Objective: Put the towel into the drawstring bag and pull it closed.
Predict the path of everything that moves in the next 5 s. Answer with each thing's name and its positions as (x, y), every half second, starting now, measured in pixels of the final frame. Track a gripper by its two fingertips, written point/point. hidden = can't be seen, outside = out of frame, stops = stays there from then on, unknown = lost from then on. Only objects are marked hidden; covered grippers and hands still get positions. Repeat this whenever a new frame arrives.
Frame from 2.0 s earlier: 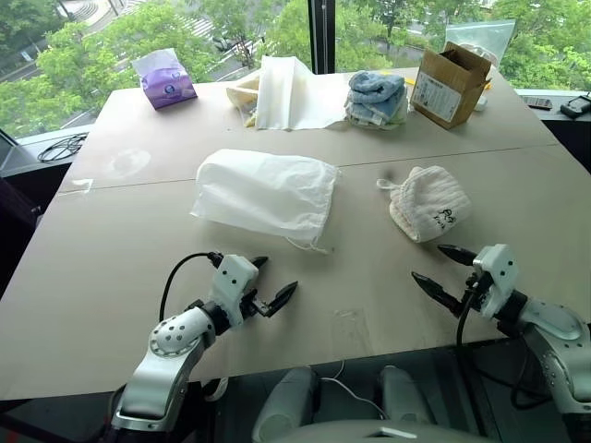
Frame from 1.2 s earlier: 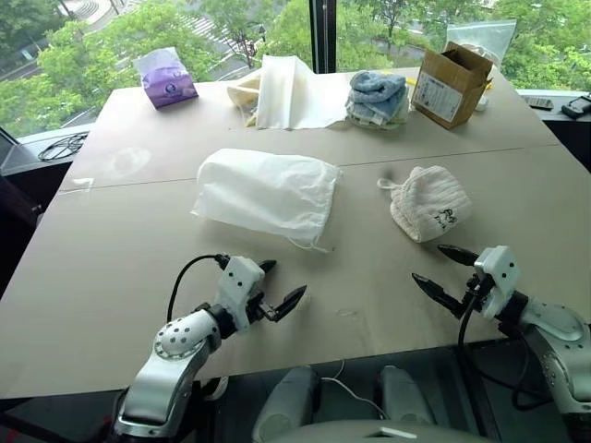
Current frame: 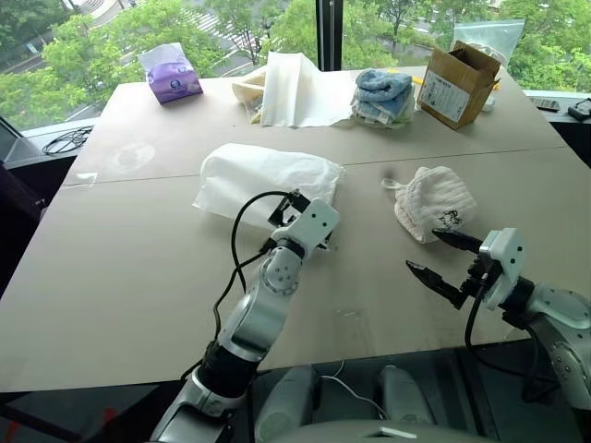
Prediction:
white drawstring bag: (269, 189) (260, 181) (256, 175) (245, 172) (237, 168) (274, 155) (299, 163) (323, 180) (317, 172) (301, 154) (285, 137)
cream hand towel: (434, 203) (434, 203) (432, 203) (424, 201) (416, 198) (378, 174) (343, 224) (342, 236) (338, 225) (337, 216) (336, 207)
left gripper: (305, 205)/(327, 220) (300, 199)/(304, 203) (282, 188)/(286, 190) (271, 184)/(274, 187) (264, 176)/(267, 179) (279, 159)/(281, 162) (295, 164)/(295, 167) (310, 188)/(311, 192) (316, 191)/(317, 195) (320, 189)/(321, 192) (325, 187)/(326, 190)
right gripper: (405, 261)/(431, 231) (410, 246)/(438, 218) (428, 200)/(462, 187) (422, 206)/(441, 201) (416, 210)/(421, 211) (378, 188)/(380, 186) (346, 239)/(347, 236) (351, 244)/(353, 242) (352, 227)/(353, 224) (345, 216)/(347, 213) (338, 204)/(340, 202)

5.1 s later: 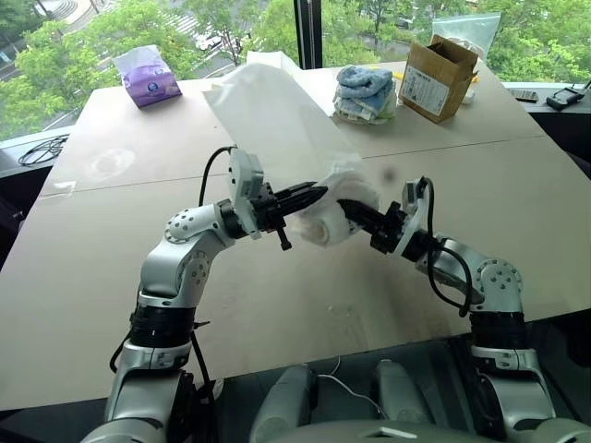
white drawstring bag: (282, 134) (272, 145) (274, 162) (284, 148) (296, 154) (301, 160) (293, 156) (289, 156) (281, 161) (272, 165) (267, 169)
cream hand towel: (336, 205) (335, 205) (336, 194) (350, 172) (359, 191) (372, 202) (384, 140) (369, 144) (355, 174) (342, 204) (339, 227)
left gripper: (326, 186)/(327, 189) (334, 190)/(335, 193) (341, 195)/(342, 199) (345, 202)/(346, 205) (335, 189)/(337, 192) (313, 164)/(315, 168) (307, 158)/(309, 161) (308, 149)/(309, 152) (313, 149)/(314, 151) (318, 148)/(320, 151) (322, 153)/(324, 156)
right gripper: (337, 202)/(339, 199) (330, 204)/(332, 202) (328, 202)/(330, 200) (342, 184)/(344, 181) (351, 198)/(354, 196) (371, 209)/(374, 207) (383, 149)/(386, 146) (367, 152)/(370, 149) (353, 183)/(356, 181) (339, 215)/(341, 213) (340, 237)/(342, 235)

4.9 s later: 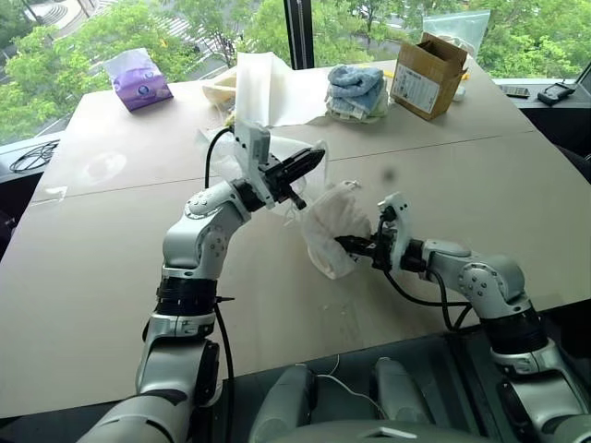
white drawstring bag: (267, 167) (270, 176) (275, 178) (261, 160) (267, 130) (281, 130) (268, 138) (269, 132) (276, 134) (273, 131) (271, 124)
cream hand towel: (334, 229) (359, 220) (355, 230) (338, 215) (331, 159) (336, 155) (322, 157) (327, 159) (328, 172) (329, 156) (327, 146)
left gripper: (323, 150)/(325, 152) (319, 167)/(319, 170) (317, 166)/(318, 169) (332, 194)/(333, 197) (336, 202)/(337, 207) (345, 207)/(346, 210) (350, 189)/(351, 193) (342, 172)/(343, 175) (338, 154)/(339, 157) (339, 150)/(340, 153) (340, 162)/(341, 166)
right gripper: (334, 239)/(336, 236) (362, 231)/(364, 229) (365, 239)/(367, 237) (337, 220)/(339, 218) (333, 175)/(336, 173) (347, 159)/(350, 156) (334, 161)/(337, 158) (328, 173)/(331, 170) (316, 180)/(319, 177) (331, 171)/(334, 168) (326, 170)/(329, 167)

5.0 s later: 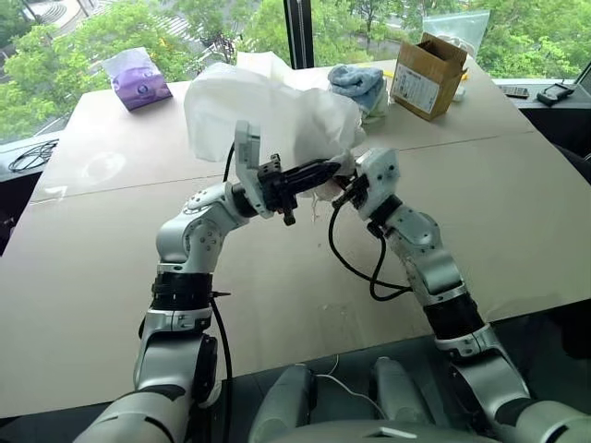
white drawstring bag: (271, 124) (276, 117) (307, 179) (311, 192) (294, 178) (288, 185) (293, 185) (300, 192) (312, 183) (316, 179) (313, 165)
cream hand towel: (327, 146) (337, 138) (344, 208) (348, 222) (339, 185) (327, 192) (330, 193) (345, 214) (365, 189) (377, 188) (373, 197)
left gripper: (340, 162)/(341, 166) (345, 166)/(346, 170) (354, 181)/(355, 184) (343, 184)/(344, 186) (344, 204)/(344, 207) (351, 212)/(352, 216) (351, 198)/(352, 202) (338, 175)/(339, 178) (335, 182)/(336, 185) (326, 162)/(327, 164) (319, 138)/(320, 140)
right gripper: (326, 170)/(329, 167) (339, 157)/(342, 154) (324, 211)/(326, 209) (340, 228)/(342, 225) (346, 210)/(348, 208) (330, 210)/(331, 208) (331, 198)/(332, 196) (333, 230)/(335, 227) (366, 200)/(369, 197) (389, 200)/(392, 197) (380, 208)/(384, 205)

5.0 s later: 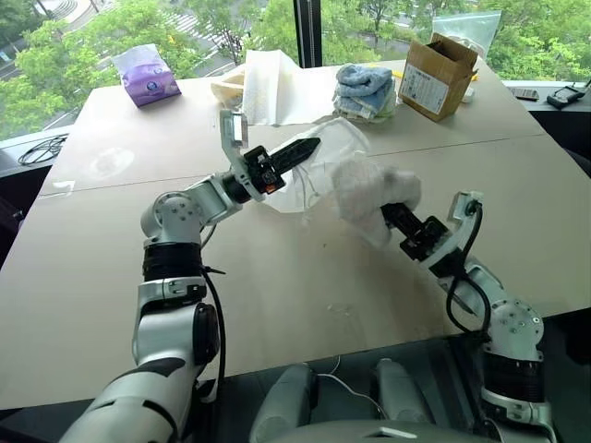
white drawstring bag: (313, 165) (316, 152) (315, 155) (319, 157) (316, 163) (313, 166) (310, 164) stops
cream hand towel: (373, 197) (395, 213) (417, 226) (413, 220) (412, 221) (409, 222) (408, 222) (406, 220) stops
left gripper: (319, 138)/(320, 140) (313, 113)/(314, 116) (314, 118)/(315, 121) (318, 122)/(318, 126) (321, 134)/(322, 137) (321, 135)/(322, 139) (315, 131)/(316, 133) (311, 127)/(312, 129) (307, 123)/(307, 126) (303, 120)/(303, 122) (301, 124)/(302, 126)
right gripper: (380, 208)/(384, 205) (402, 224)/(406, 221) (450, 226)/(462, 201) (371, 167)/(390, 139) (345, 184)/(353, 152) (327, 186)/(329, 151) (326, 186)/(327, 157) (329, 188)/(329, 168) (331, 189)/(331, 180) (334, 195)/(336, 173) (334, 205)/(341, 168)

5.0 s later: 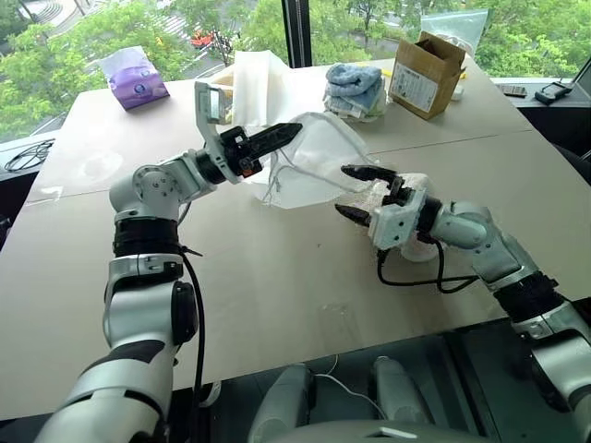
white drawstring bag: (311, 161) (312, 162) (318, 166) (319, 162) (318, 150) (314, 153) (317, 157) (322, 161) (323, 167) (315, 175) (301, 190)
cream hand towel: (404, 219) (405, 219) (404, 219) (409, 218) (411, 217) (404, 223) (416, 213) (436, 197) (426, 187) (399, 174) (375, 182)
left gripper: (301, 124)/(302, 126) (306, 126)/(307, 128) (309, 128)/(310, 131) (311, 126)/(312, 129) (300, 110)/(301, 113) (298, 113)/(299, 116) (307, 119)/(307, 122) (317, 127)/(318, 129) (327, 135)/(328, 138) (335, 148)/(336, 151) (341, 155)/(342, 159)
right gripper: (334, 205)/(341, 168) (311, 197)/(315, 183) (307, 213)/(309, 202) (339, 217)/(348, 171) (418, 180)/(454, 169) (392, 220)/(401, 217) (405, 208)/(409, 205) (427, 192)/(430, 189) (415, 180)/(417, 178) (394, 159)/(395, 156) (371, 169)/(372, 166)

